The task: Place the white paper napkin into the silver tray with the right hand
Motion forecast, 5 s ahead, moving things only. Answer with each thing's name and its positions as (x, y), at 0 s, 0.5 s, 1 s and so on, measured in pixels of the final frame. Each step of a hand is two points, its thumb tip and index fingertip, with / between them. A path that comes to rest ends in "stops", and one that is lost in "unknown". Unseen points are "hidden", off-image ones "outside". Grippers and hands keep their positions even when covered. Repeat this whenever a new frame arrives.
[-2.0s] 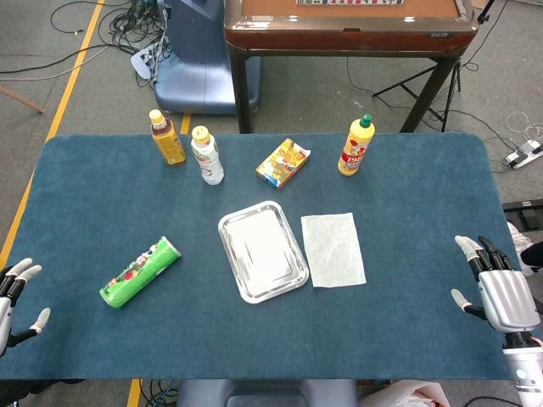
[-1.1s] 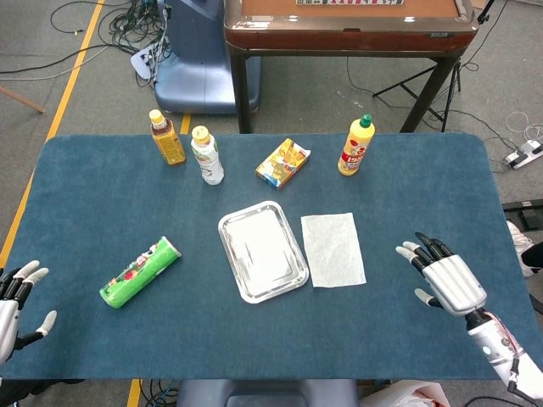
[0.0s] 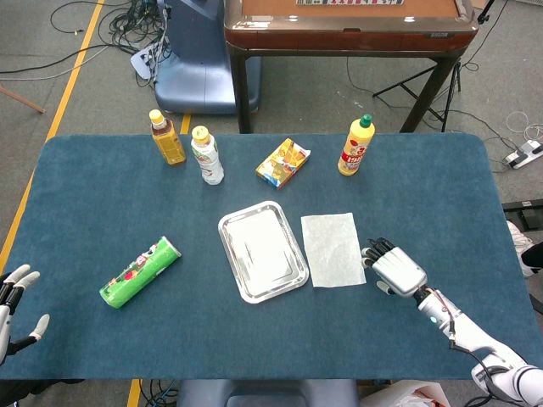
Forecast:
white paper napkin: (333, 250) (333, 250) (333, 250) (330, 248) (329, 243) (301, 238) (272, 245) (269, 254) (266, 259) (263, 262) (264, 256)
left robot hand: (47, 316)/(38, 274) (45, 316)/(36, 274) (45, 316)/(36, 274) (44, 316)/(34, 274) (43, 315)/(34, 274) (41, 317)/(31, 275) (39, 320)/(29, 277) (38, 321)/(28, 279) (36, 323)/(26, 281) stops
right robot hand: (378, 283)/(364, 265) (371, 282)/(356, 262) (364, 281)/(349, 264) (355, 275)/(346, 264) (352, 261)/(346, 253) (330, 239)/(325, 231) (302, 244)/(294, 235) (296, 262)/(287, 255) (292, 272)/(283, 267) (284, 276)/(274, 270) (288, 271)/(279, 267)

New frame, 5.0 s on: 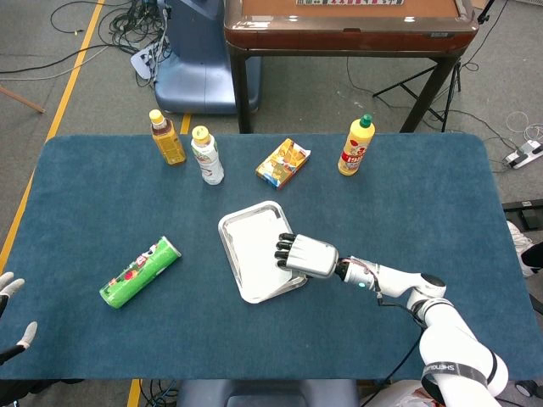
right robot hand: (288, 271)/(279, 267) (293, 268)/(284, 263) (298, 266)/(284, 257) (298, 264)/(281, 252) (299, 263)/(278, 249) (301, 262)/(275, 246) (299, 261)/(274, 243) (301, 257)/(277, 241) (288, 264)/(268, 252) (281, 271)/(261, 263) (275, 284)/(257, 276)

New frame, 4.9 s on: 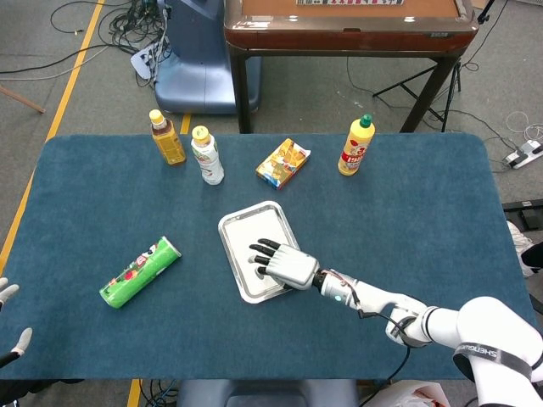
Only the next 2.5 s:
right robot hand: (277, 282)/(258, 275) (271, 290)/(252, 283) (270, 291)/(252, 284) (274, 291)/(256, 285) (281, 287)/(263, 279) (296, 269)/(279, 257)

